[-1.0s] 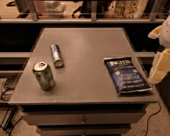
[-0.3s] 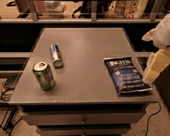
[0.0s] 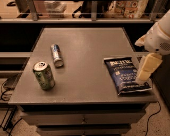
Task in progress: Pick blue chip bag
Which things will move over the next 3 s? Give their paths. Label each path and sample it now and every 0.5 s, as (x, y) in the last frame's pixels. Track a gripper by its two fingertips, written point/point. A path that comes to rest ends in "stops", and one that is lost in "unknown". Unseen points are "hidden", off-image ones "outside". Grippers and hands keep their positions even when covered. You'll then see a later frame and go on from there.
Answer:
blue chip bag: (127, 76) (127, 76) (127, 76) (127, 76) (127, 74) (127, 69) (127, 65)
robot gripper: (139, 82)/(135, 44) (132, 83)/(131, 48) (127, 84)/(127, 52) (128, 86)/(128, 57) (128, 82)/(128, 59) (128, 75)/(127, 59) (127, 67)/(127, 59)

